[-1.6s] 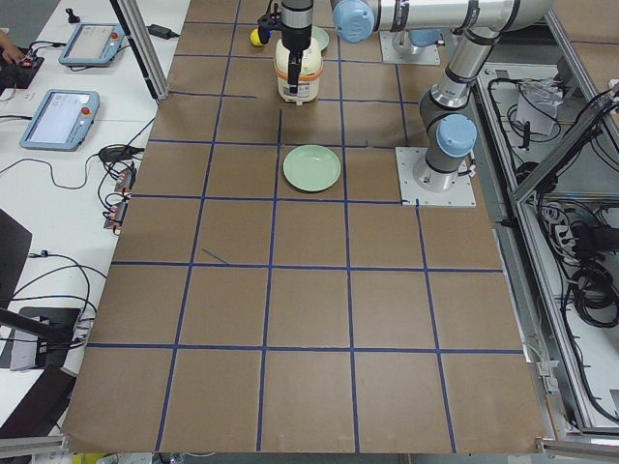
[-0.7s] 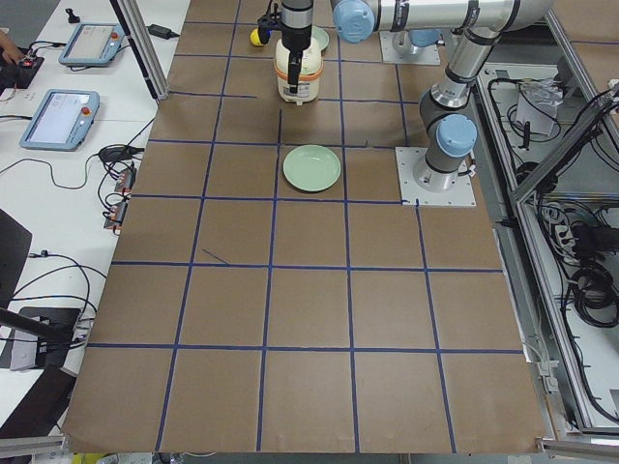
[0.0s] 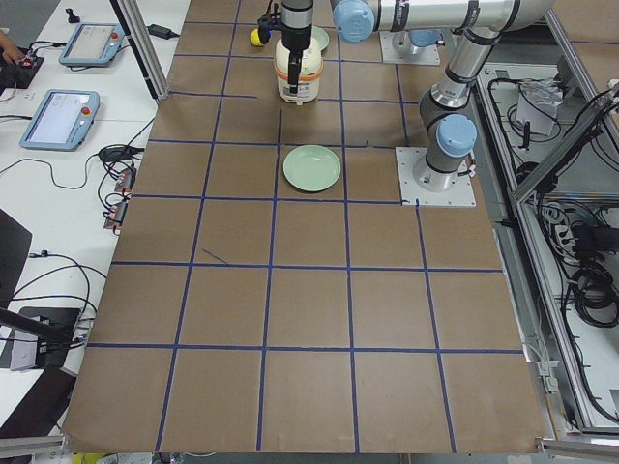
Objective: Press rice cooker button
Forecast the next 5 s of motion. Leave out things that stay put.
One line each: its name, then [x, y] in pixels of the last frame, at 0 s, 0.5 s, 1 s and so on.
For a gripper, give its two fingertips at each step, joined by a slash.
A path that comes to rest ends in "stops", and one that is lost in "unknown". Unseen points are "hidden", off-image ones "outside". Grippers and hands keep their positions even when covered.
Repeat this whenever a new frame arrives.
robot's right gripper: outside outside outside outside outside outside outside outside outside [299, 20]/[299, 20] [299, 31]/[299, 31]

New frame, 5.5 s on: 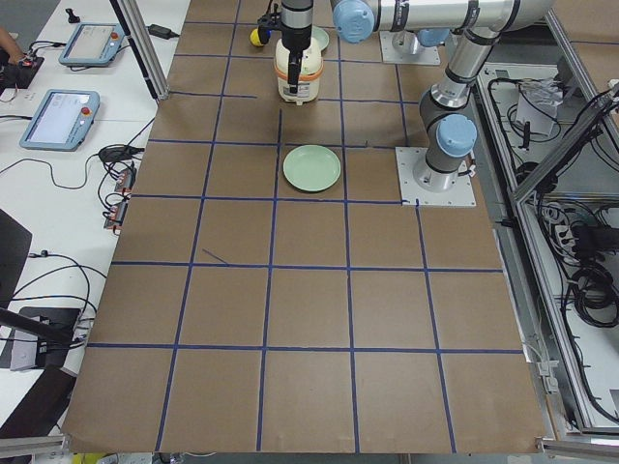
white rice cooker lid: [299, 54] [299, 54] [299, 54] [299, 54] [299, 54] [299, 54] [299, 52] [299, 51] [298, 44] [299, 37] [299, 38]
robot's right gripper: [298, 34]/[298, 34] [295, 36]/[295, 36] [295, 37]/[295, 37] [295, 38]/[295, 38] [296, 39]/[296, 39] [296, 40]/[296, 40] [296, 40]/[296, 40] [291, 35]/[291, 34] [285, 21]/[286, 19] [286, 3]/outside outside

